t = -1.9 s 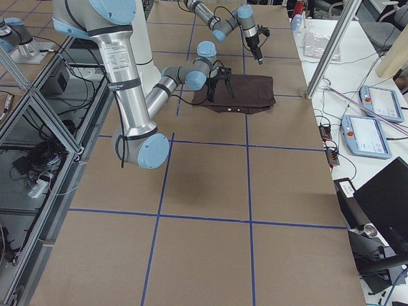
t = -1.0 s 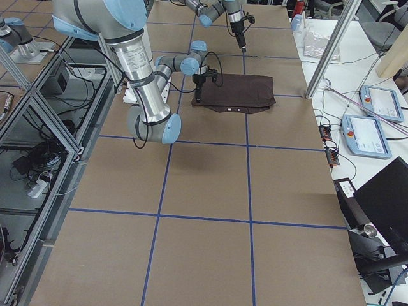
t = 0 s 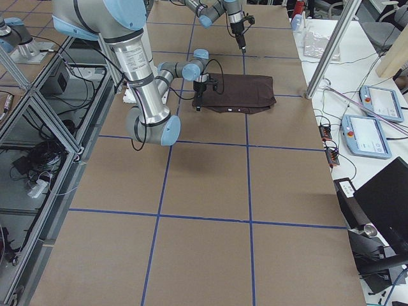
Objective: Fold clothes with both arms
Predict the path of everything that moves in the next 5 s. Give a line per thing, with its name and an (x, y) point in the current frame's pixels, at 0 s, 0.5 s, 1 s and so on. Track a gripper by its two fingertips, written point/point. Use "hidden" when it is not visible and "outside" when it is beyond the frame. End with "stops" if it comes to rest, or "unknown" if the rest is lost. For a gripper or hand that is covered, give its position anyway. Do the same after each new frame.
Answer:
robot's right gripper: (200, 103)/(198, 111) (200, 103)/(199, 111) (203, 106)/(201, 114) (203, 114)/(201, 122) (214, 106)/(213, 114) (230, 100)/(230, 108) (233, 103)/(233, 111) (239, 111)/(239, 119) (247, 116)/(248, 125) (251, 103)/(252, 113) (260, 99)/(263, 108)

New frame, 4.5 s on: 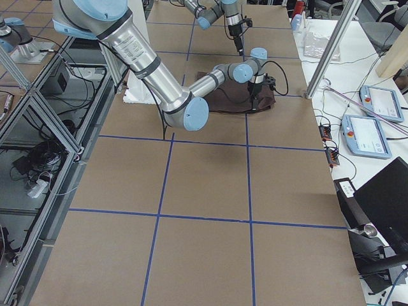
dark brown cloth: (234, 93) (234, 93) (234, 93) (237, 95) (243, 99) (245, 100) stops
robot's left gripper: (239, 52)/(241, 56) (241, 49)/(242, 53) (243, 45)/(245, 48) (243, 45)/(245, 48) (243, 45)/(245, 48) (243, 44)/(245, 47) (237, 49)/(239, 52) (217, 70)/(222, 74) (214, 75)/(219, 80) (212, 75)/(218, 80) (209, 77)/(214, 82)
robot's right gripper: (251, 103)/(253, 112) (261, 99)/(263, 108) (261, 96)/(264, 105) (264, 101)/(267, 109) (282, 110)/(285, 118) (288, 111)/(293, 119) (279, 104)/(283, 115) (262, 96)/(262, 109) (259, 92)/(257, 105) stops

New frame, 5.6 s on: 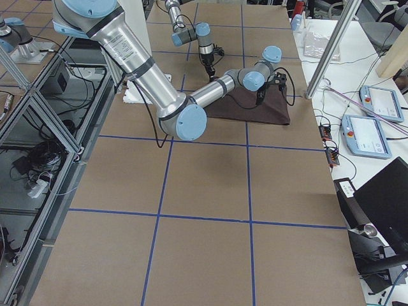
dark brown cloth: (246, 101) (246, 100) (246, 100) (246, 99) (246, 99) (246, 99) (245, 99) (245, 98) (245, 98) (241, 96) (238, 94)
robot's left gripper: (211, 81)/(212, 81) (211, 78)/(211, 78) (210, 77)/(210, 77) (209, 76)/(210, 76) (209, 76)/(209, 76) stops
robot's right gripper: (259, 91)/(257, 104) (254, 90)/(251, 104) (227, 94)/(220, 105) (214, 101)/(206, 111) (209, 105)/(201, 114) (210, 108)/(202, 116) (210, 109)/(202, 118) (210, 110)/(203, 117) (209, 108)/(204, 114) (209, 108)/(209, 108) (210, 105)/(209, 105)

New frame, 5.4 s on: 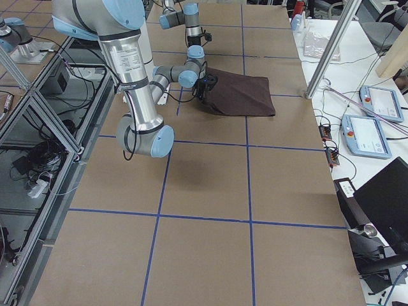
dark brown cloth: (236, 93) (234, 91) (232, 89) (230, 87) (230, 89) stops
robot's left gripper: (197, 69)/(197, 69) (178, 63)/(178, 63) (190, 61)/(190, 61) (225, 61)/(225, 61) (253, 57)/(256, 61) (255, 52)/(259, 58) (249, 46)/(251, 51) (247, 43)/(249, 48) stops
robot's right gripper: (201, 98)/(201, 99) (190, 90)/(190, 91) (206, 87)/(206, 88) (232, 86)/(231, 87) (258, 88)/(256, 93) (269, 87)/(266, 98) (264, 89)/(261, 100) (256, 89)/(251, 99) (249, 89)/(242, 97) (250, 92)/(245, 98) (249, 95)/(247, 97)

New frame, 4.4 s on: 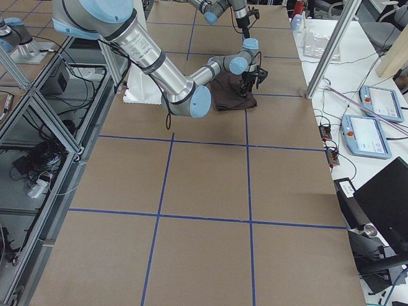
robot's left gripper: (247, 42)/(249, 47) (247, 42)/(249, 47) (248, 42)/(249, 47) (248, 41)/(249, 47) (248, 41)/(250, 47) (248, 41)/(250, 46) (248, 41)/(250, 46) (248, 41)/(249, 46) (248, 41)/(250, 46) (251, 36)/(253, 41) (258, 14)/(256, 21)
robot's right gripper: (250, 91)/(244, 98) (249, 94)/(247, 97) (251, 96)/(251, 96) (255, 97)/(255, 97) (253, 92)/(248, 97) (249, 91)/(240, 98) (248, 97)/(246, 99) (250, 98)/(250, 98) (254, 100)/(253, 101) (275, 107)/(270, 113) (287, 145)/(287, 159)

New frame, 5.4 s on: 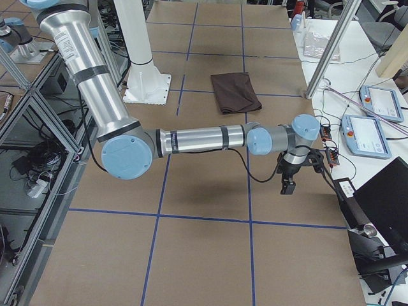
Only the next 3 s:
robot's left gripper: outside/(252, 4) outside/(239, 2) outside/(233, 5) outside/(233, 0) stops
robot's right gripper: (278, 174)/(282, 193) (240, 186)/(242, 208) (233, 181)/(235, 203) (228, 180)/(229, 201) (224, 195)/(224, 217) (225, 202)/(224, 224) (225, 202)/(225, 224)

